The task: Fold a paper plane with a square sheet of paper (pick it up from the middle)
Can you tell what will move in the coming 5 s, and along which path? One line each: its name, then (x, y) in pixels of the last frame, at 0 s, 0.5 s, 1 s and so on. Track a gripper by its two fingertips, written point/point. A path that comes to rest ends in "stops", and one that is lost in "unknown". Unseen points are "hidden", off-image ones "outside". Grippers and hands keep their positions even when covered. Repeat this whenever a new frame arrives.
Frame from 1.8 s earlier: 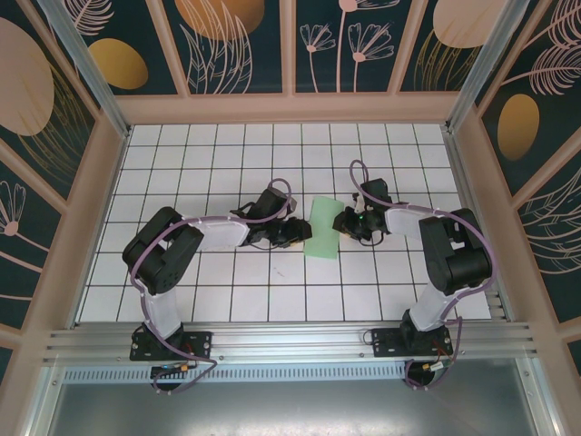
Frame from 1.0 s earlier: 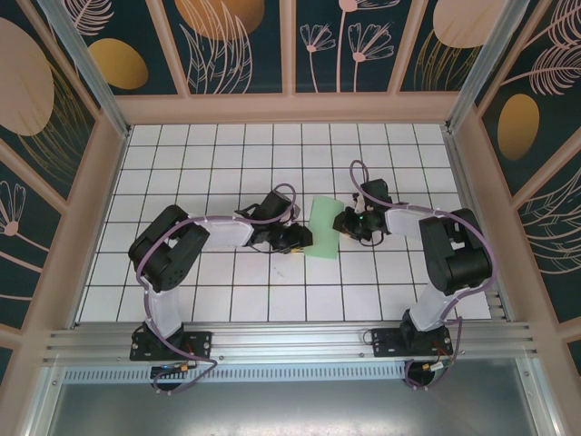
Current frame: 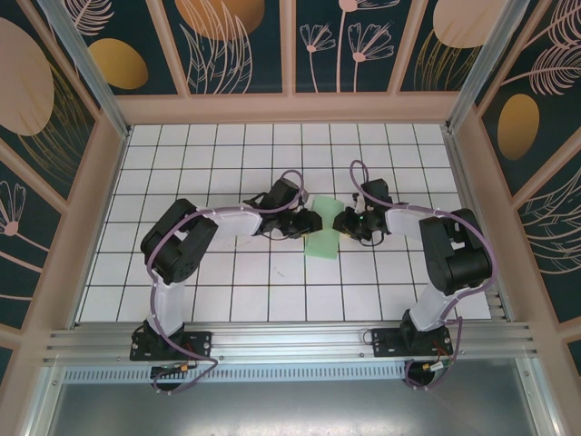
light green folded paper: (324, 227) (324, 227) (324, 228) (323, 227) (323, 226) (322, 226) (321, 225) (313, 228) (300, 233) (302, 234) (305, 234)
robot's left gripper: (313, 230)/(321, 227) (314, 222)/(321, 219) (315, 222)/(316, 222) (315, 219)/(315, 219) (315, 220)/(315, 219) (315, 218)/(316, 218) (311, 220)/(316, 218) (287, 206)/(297, 199) (284, 204)/(294, 198) (286, 211)/(296, 207) (311, 202)/(317, 199)
robot's right gripper: (335, 227)/(341, 231) (335, 227)/(341, 231) (336, 220)/(345, 224) (315, 244)/(332, 237) (305, 251)/(322, 239) (309, 245)/(317, 239) (312, 241)/(313, 240) (302, 241)/(302, 241) (300, 236)/(300, 236) (307, 240)/(308, 240) (306, 242)/(306, 241)

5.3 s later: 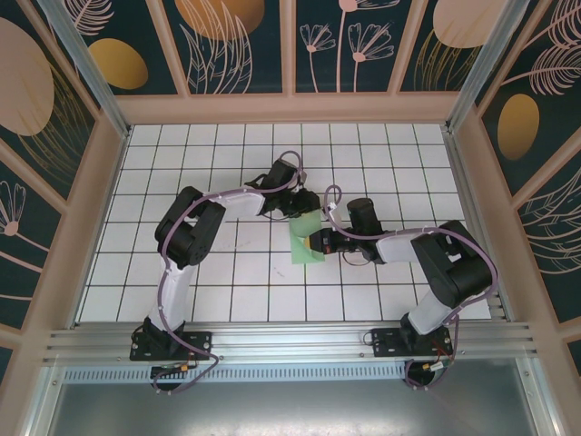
light green folded paper: (307, 234) (304, 234) (302, 232) (303, 230) (303, 229) (303, 225) (303, 222) (301, 224) (297, 227) (295, 230) (295, 233)
robot's left gripper: (313, 209)/(319, 206) (308, 214)/(314, 213) (309, 212)/(316, 211) (310, 211)/(316, 210) (302, 202)/(312, 201) (300, 206)/(307, 205) (300, 205)/(307, 206) (299, 206)/(306, 206) (298, 207)/(305, 206) stops
robot's right gripper: (305, 242)/(306, 242) (307, 237)/(307, 237) (309, 232)/(309, 232) (311, 232)/(311, 231) (310, 233)/(310, 233) (309, 232)/(310, 232) (307, 223)/(307, 223) (304, 230)/(305, 230) (301, 229)/(302, 229) (298, 233)/(299, 232) (298, 237)/(299, 237)

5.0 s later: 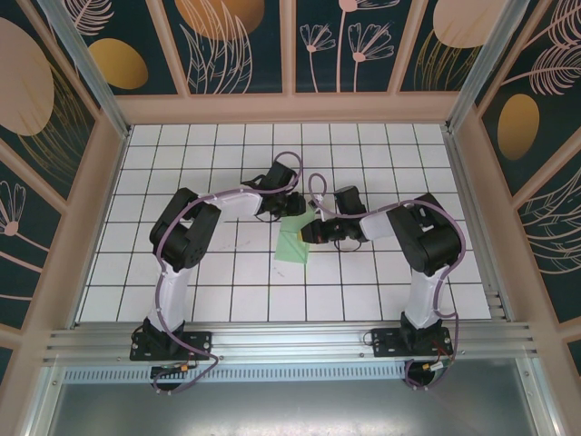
robot's left gripper: (295, 209)/(302, 208) (295, 209)/(301, 209) (295, 209)/(301, 209) (295, 209)/(301, 209) (295, 209)/(301, 209) (294, 198)/(303, 197) (294, 210)/(296, 209) (294, 223)/(295, 222) (295, 227)/(296, 226) (291, 233)/(292, 233) (291, 233)/(292, 232)
robot's right gripper: (298, 237)/(299, 237) (299, 236)/(300, 235) (301, 237)/(302, 237) (302, 236)/(303, 236) (303, 236)/(304, 236) (304, 236)/(305, 236) (304, 236)/(305, 236) (304, 236)/(305, 236) (304, 236)/(305, 236) (303, 236)/(305, 235) (303, 225)/(310, 224)

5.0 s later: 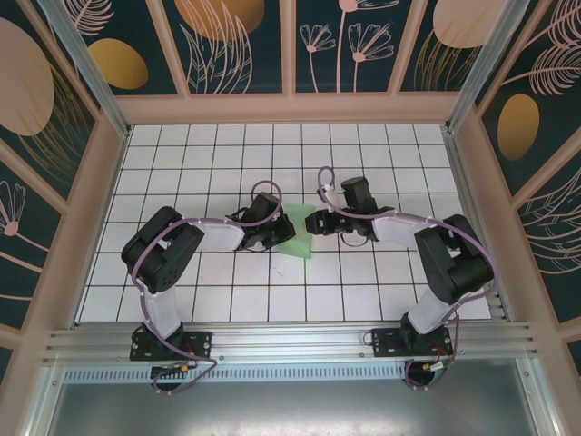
robot's right gripper: (304, 225)/(310, 224) (297, 242)/(299, 242) (299, 251)/(300, 251) (301, 255)/(302, 255) (302, 254)/(304, 254) (303, 259)/(305, 259) (306, 262)/(308, 262) (306, 257)/(308, 257) (299, 249)/(301, 249) stops

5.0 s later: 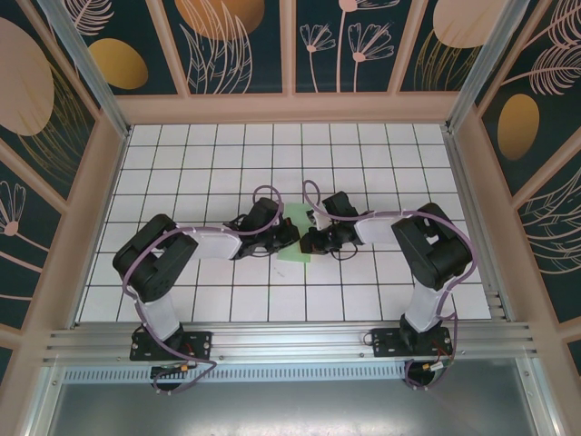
robot's left gripper: (298, 236)/(299, 236) (295, 239)/(296, 239) (291, 235)/(292, 235) (280, 226)/(281, 225) (283, 215)/(284, 215) (294, 234)/(295, 234) stops

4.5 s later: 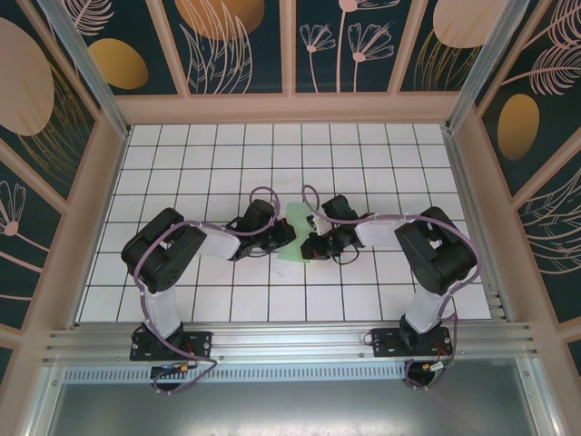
robot's left gripper: (294, 235)/(294, 235) (294, 235)/(294, 235) (294, 235)/(294, 235) (291, 235)/(293, 234) (291, 224)/(293, 223) (291, 231)/(292, 231) (289, 236)/(290, 235) stops
robot's right gripper: (302, 257)/(303, 257) (305, 260)/(306, 260) (309, 264)/(311, 264) (313, 246)/(321, 247) (307, 236)/(319, 240) (305, 234)/(316, 237) (305, 232)/(316, 237) (303, 230)/(312, 234) (302, 231)/(311, 234) (307, 230)/(314, 233) (311, 222)/(319, 226)

